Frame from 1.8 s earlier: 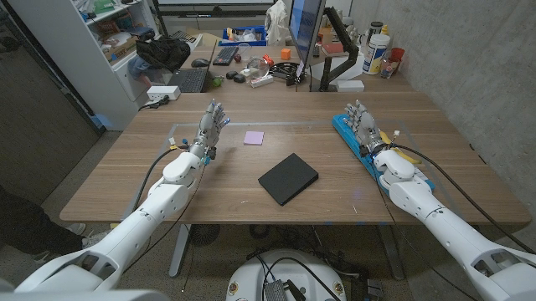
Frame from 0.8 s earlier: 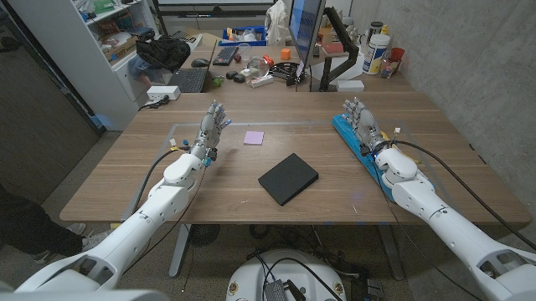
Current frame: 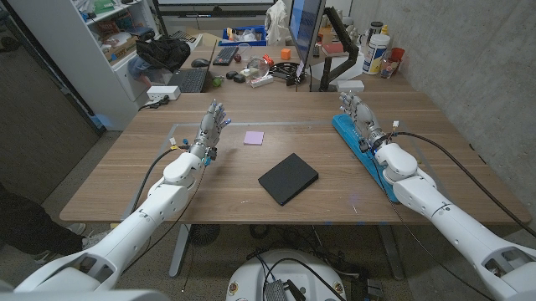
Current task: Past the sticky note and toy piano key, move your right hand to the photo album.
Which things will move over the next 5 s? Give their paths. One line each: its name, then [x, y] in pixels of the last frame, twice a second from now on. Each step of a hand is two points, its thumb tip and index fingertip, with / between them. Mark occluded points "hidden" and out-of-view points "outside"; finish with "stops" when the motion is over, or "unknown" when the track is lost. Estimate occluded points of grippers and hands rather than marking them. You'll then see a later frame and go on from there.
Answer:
right robot hand: [350, 91]/[343, 94] [348, 87]/[340, 89] [345, 82]/[337, 84] [342, 79]/[333, 78] [337, 74]/[328, 72] [332, 72]/[323, 67] [326, 70]/[317, 64] [320, 69]/[310, 62] [314, 70]/[304, 62] [308, 74]/[298, 63] [301, 80]/[292, 67]

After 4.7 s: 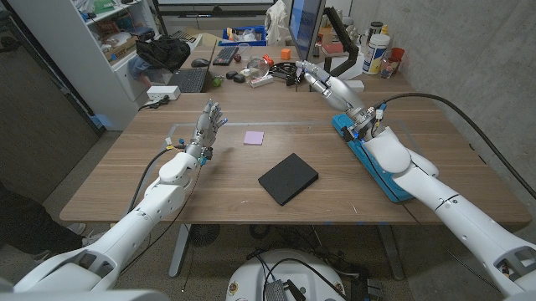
right robot hand: [306, 75]/[296, 64] [298, 83]/[289, 70] [291, 90]/[281, 76] [285, 98]/[276, 84] [282, 105]/[273, 91] [280, 110]/[271, 97] [278, 116]/[269, 102] [276, 121]/[267, 108] [274, 126]/[265, 114] [272, 130]/[263, 119] [271, 135]/[262, 122]

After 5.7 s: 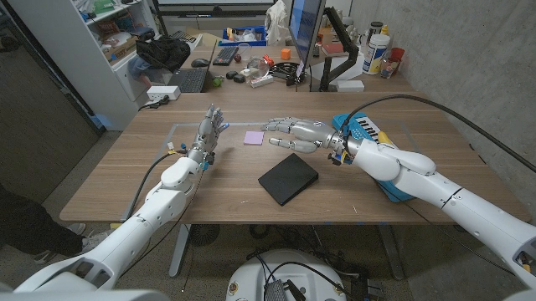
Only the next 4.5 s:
right robot hand: [270, 140]/[260, 128] [268, 144]/[259, 132] [266, 148]/[258, 136] [264, 151]/[257, 139] [263, 154]/[256, 142] [263, 156]/[255, 145] [263, 159]/[255, 149] [262, 163]/[255, 152] stops

